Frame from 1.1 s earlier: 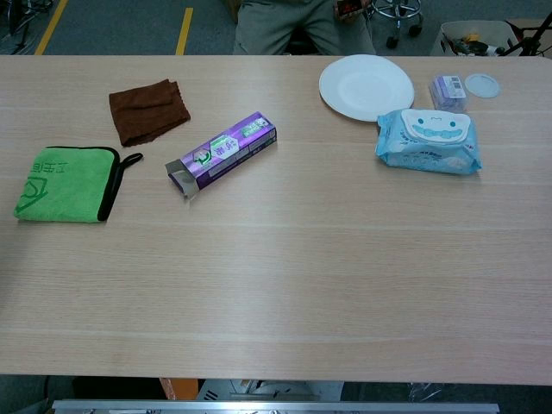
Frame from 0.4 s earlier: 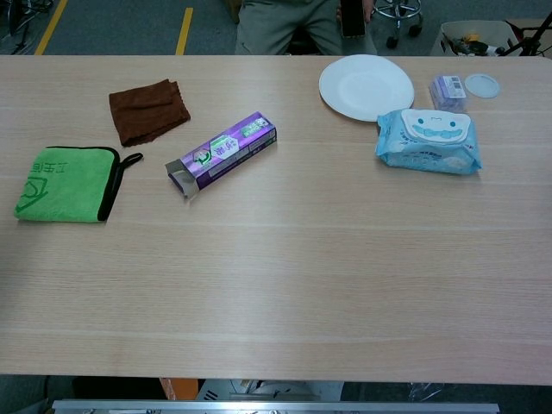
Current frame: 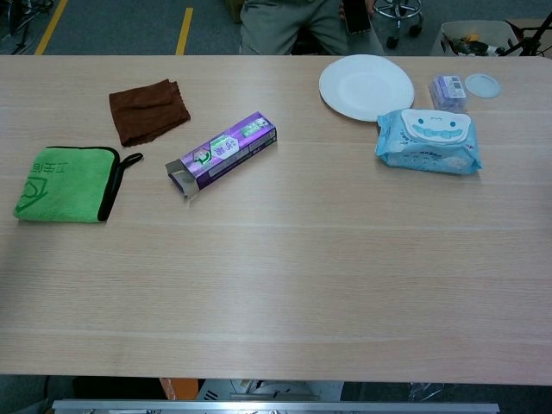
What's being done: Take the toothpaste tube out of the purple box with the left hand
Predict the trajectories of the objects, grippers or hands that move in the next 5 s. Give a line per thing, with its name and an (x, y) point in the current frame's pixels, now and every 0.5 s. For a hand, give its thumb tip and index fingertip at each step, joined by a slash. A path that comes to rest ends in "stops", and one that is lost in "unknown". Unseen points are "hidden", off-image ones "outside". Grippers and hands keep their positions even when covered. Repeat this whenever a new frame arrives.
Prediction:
purple toothpaste box: (224, 154) (224, 154) (224, 154) (224, 154) (224, 154) (224, 154) (221, 150) (221, 149) (220, 150) (215, 154) (199, 181)
left robot hand: outside (66, 147)/(88, 78) (144, 139)/(148, 64) (190, 169)/(198, 101) (210, 172)/(210, 111) (217, 176)/(213, 123) (178, 174)/(187, 132) (199, 173)/(209, 128) (205, 172)/(218, 132) (199, 174)/(210, 138) (179, 194)/(200, 151)
human hand: (341, 12)/(370, 17) (354, 9)/(361, 17) outside (354, 6)/(361, 9) (342, 13)/(350, 20) (324, 12)/(321, 24) (294, 11)/(289, 23) (286, 13)/(280, 24) (293, 15)/(288, 26) (313, 16)/(309, 28) (328, 15)/(329, 28)

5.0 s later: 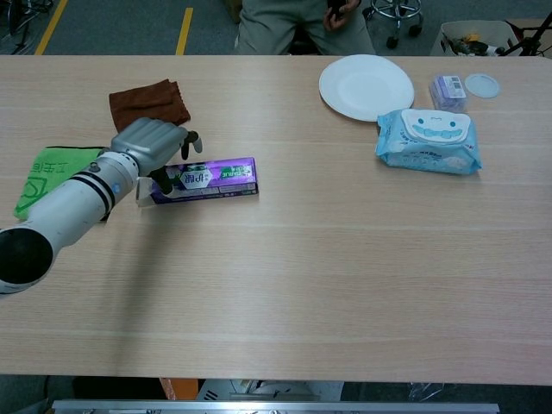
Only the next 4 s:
purple toothpaste box: (199, 181) (200, 181) (206, 170) (216, 152) (226, 115) (216, 126) (204, 170) (201, 191) (206, 205)
left robot hand: (179, 194)/(200, 151) (208, 194)/(229, 149) (227, 182)/(241, 140) (239, 160)/(248, 120) (243, 115)/(241, 70) (236, 130)/(240, 85) (223, 182)/(237, 140) (207, 191)/(231, 120) (119, 131)/(118, 43)
human hand: (328, 15)/(329, 28) (333, 14)/(335, 28) (335, 14)/(338, 28) (336, 14)/(338, 28) (333, 15)/(335, 28) (330, 16)/(333, 29) outside (365, 10)/(369, 22) (435, 10)/(464, 25)

